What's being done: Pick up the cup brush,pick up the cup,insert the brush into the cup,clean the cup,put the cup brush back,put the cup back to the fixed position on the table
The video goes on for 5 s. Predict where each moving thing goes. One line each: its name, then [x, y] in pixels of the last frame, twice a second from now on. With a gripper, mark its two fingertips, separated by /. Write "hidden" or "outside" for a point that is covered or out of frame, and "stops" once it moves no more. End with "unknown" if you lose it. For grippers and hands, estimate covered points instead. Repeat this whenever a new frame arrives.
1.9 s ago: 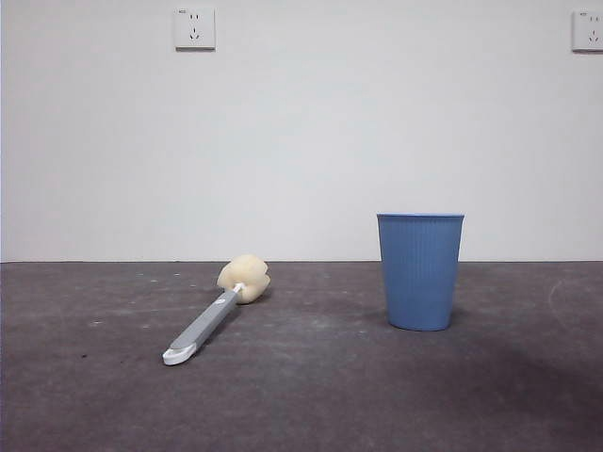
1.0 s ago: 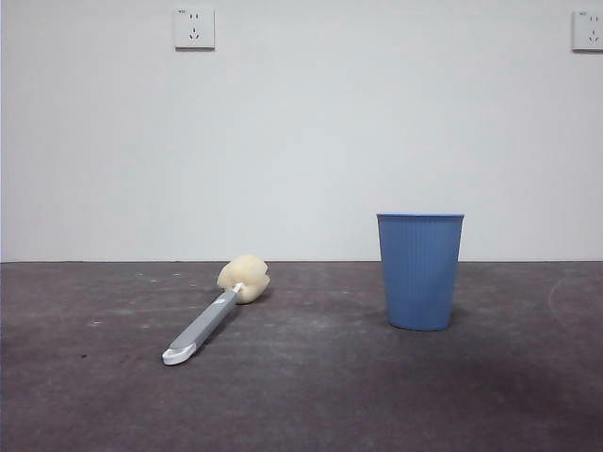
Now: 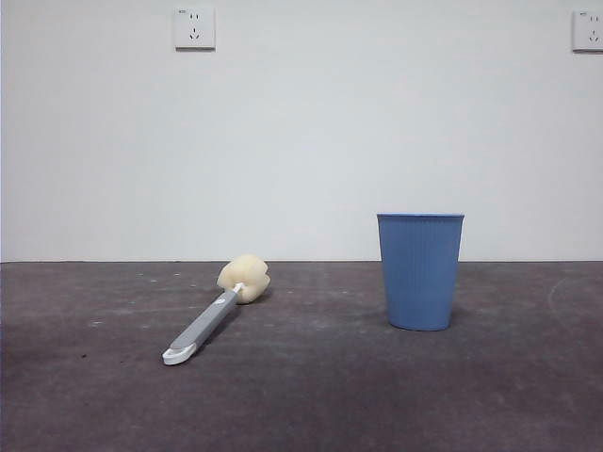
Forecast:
cup brush with grey handle and cream sponge: [220, 306] [220, 306] [220, 306] [220, 306] [220, 306] [236, 308] [215, 193] [144, 77] [105, 48] [102, 52] [108, 55]
blue ribbed plastic cup: [420, 270] [420, 270] [420, 270] [420, 270] [420, 270] [420, 270] [420, 270] [420, 270] [420, 270] [420, 270] [419, 253]
left gripper: outside outside outside [159, 272]/[249, 282] [165, 315]/[246, 325] [188, 333]/[219, 345] [158, 211]/[179, 222] [51, 88]/[65, 96] [0, 50]/[4, 57] stops
right gripper: outside outside outside outside outside outside [530, 7]/[601, 24] [451, 145]/[539, 164] [390, 257]/[480, 270] [379, 264]/[453, 273] [380, 245]/[447, 250]

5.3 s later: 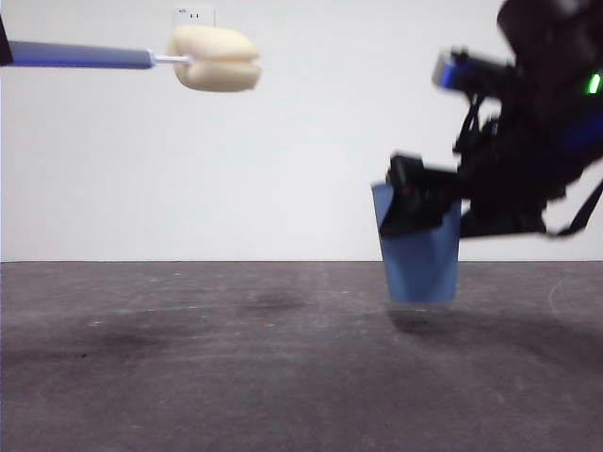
cup brush with grey handle and cream sponge: [113, 57] [166, 117] [224, 144] [222, 166] [236, 200] [229, 214] [217, 199] [253, 213] [183, 185] [130, 133] [168, 187]
blue ribbed plastic cup: [417, 240] [512, 194] [501, 201] [466, 208] [435, 217] [416, 232] [417, 231] [414, 232] [431, 230] [444, 115] [468, 39]
left gripper: [0, 57]/[3, 64] [39, 126]/[22, 134] [105, 157]/[87, 166] [99, 178]/[78, 185] [133, 205]/[111, 213] [113, 210]/[90, 218] [89, 190]/[65, 198] [167, 212]/[146, 220] outside [55, 126]/[70, 133] [108, 200]/[127, 210]
right gripper: [382, 234]/[448, 236] [494, 227]/[504, 203] [499, 244]/[492, 210] [471, 257]/[461, 216] [448, 269]/[426, 218] [436, 285]/[404, 225] [437, 284]/[405, 225] [434, 286]/[402, 226] [437, 284]/[420, 231] [413, 135]/[471, 112] outside

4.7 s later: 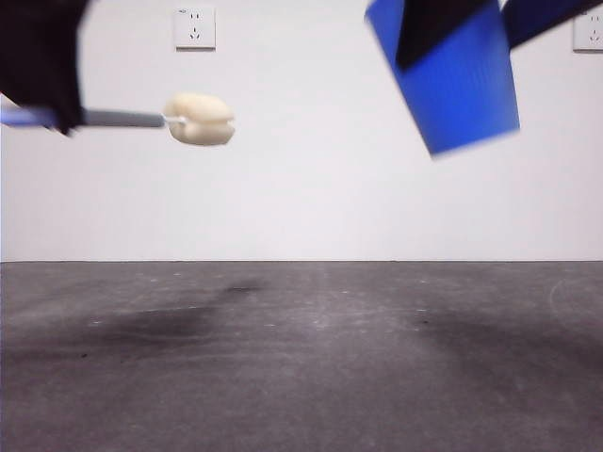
cup brush with grey handle and cream sponge: [124, 119] [187, 218] [237, 298] [239, 302] stops
blue ribbed plastic cup: [447, 64] [478, 28] [496, 8] [463, 62] [418, 203] [418, 254] [429, 270] stops
left gripper: [55, 126]/[70, 133] [131, 232]/[152, 243] [192, 320]/[224, 333] [187, 323]/[253, 323] [148, 216]/[220, 210] [88, 81]/[154, 58] [86, 79]/[152, 56] [85, 80]/[150, 57] [85, 82]/[135, 66] [105, 70]/[95, 78] [98, 44]/[89, 54]
right gripper: [401, 68]/[490, 56] outside outside [415, 41]/[506, 50] [383, 197]/[446, 206] [385, 249]/[446, 250] [393, 266]/[459, 267] [403, 254]/[489, 266] [470, 159]/[569, 210] [523, 83]/[601, 141] [523, 83]/[601, 141]

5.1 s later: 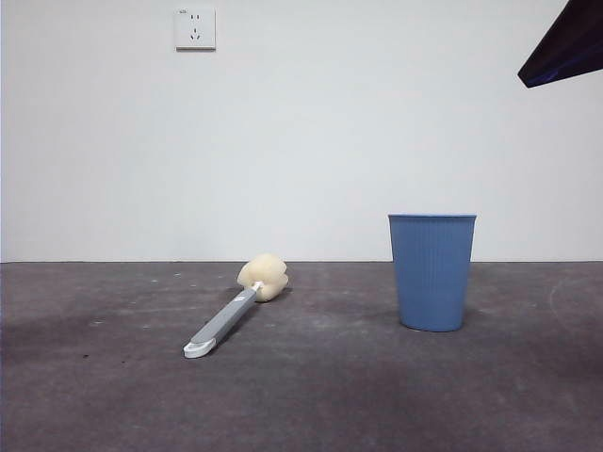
right gripper: [523, 83]/[601, 141] [523, 83]/[601, 141] [523, 83]/[601, 141] [523, 83]/[601, 141] [523, 83]/[601, 141] [577, 43]/[601, 101] outside outside outside outside outside

